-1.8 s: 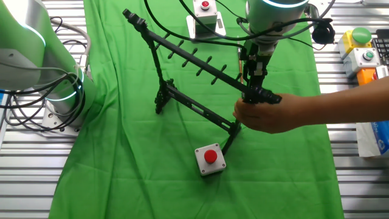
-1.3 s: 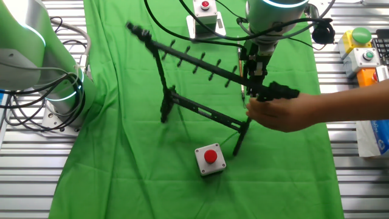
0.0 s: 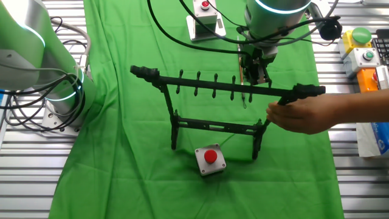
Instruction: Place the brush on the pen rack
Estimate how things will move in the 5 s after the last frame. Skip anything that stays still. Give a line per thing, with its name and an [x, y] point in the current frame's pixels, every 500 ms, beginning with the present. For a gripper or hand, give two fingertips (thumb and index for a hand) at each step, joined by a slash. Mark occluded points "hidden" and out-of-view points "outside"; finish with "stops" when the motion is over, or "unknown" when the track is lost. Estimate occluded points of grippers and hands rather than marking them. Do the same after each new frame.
black pen rack: [221, 105] [221, 107] [220, 115] [220, 120] [221, 123] stops
human hand: [275, 103]/[267, 113] [275, 107]/[266, 117] [276, 111]/[266, 120] [276, 119]/[266, 129] [275, 126]/[265, 137] [275, 127]/[264, 140] [297, 105]/[276, 146] [304, 103]/[282, 137] [286, 122]/[272, 137] [275, 133]/[264, 143] [281, 140]/[271, 157]

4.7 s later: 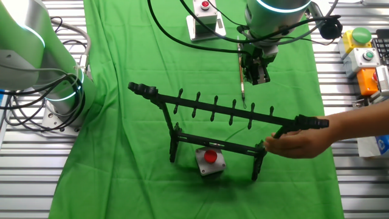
human hand: [274, 134]/[264, 144] [286, 144]/[276, 165] [348, 127]/[333, 146] [385, 122]/[367, 142] outside outside outside outside outside outside outside

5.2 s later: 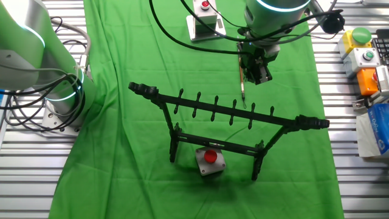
gripper: [248, 79]/[248, 79] [247, 78]/[247, 78] [248, 78]/[248, 78] [247, 79]/[247, 79] [247, 79]/[247, 79] [248, 79]/[248, 79] [248, 77]/[248, 78] [246, 64]/[255, 71] [234, 53]/[256, 66] [226, 51]/[249, 61] [225, 52]/[246, 61]

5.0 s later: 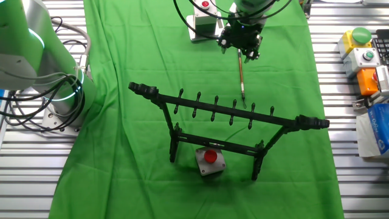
human hand: outside outside outside outside outside outside [367, 15]/[353, 22] [367, 6]/[353, 16] [352, 6]/[344, 17] outside outside
gripper: [225, 52]/[246, 61] [227, 53]/[244, 61] [229, 54]/[241, 60] [227, 53]/[244, 60] [230, 54]/[248, 59] [232, 56]/[250, 59] [232, 56]/[249, 58] [234, 57]/[252, 59] [236, 61]/[247, 62] [238, 62]/[244, 63] [239, 64]/[244, 64]

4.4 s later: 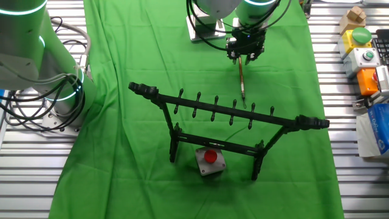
brown calligraphy brush: [241, 71] [241, 70] [240, 70] [240, 68] [241, 62] [244, 56] stops
gripper: [236, 62]/[245, 63] [238, 63]/[244, 64] [240, 64]/[243, 64] [240, 63]/[242, 63] [242, 56]/[244, 56] [245, 51]/[247, 51] stops

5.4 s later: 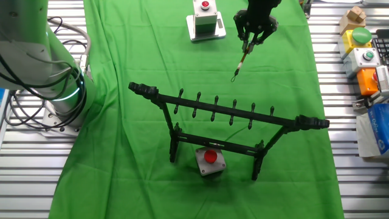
brown calligraphy brush: [244, 56] [245, 59] [242, 67] [238, 75] [238, 82] [238, 84] [239, 84] [242, 85] [244, 89] [243, 93] [242, 96]
gripper: [246, 51]/[248, 52] [245, 55]/[247, 55] [240, 65]/[243, 65] [237, 72]/[239, 73] [235, 76]/[237, 77] [235, 79]/[237, 79] [233, 81]/[236, 81] [238, 80]/[240, 80] [237, 86]/[239, 87] [237, 88]/[239, 88] [238, 92]/[240, 92]

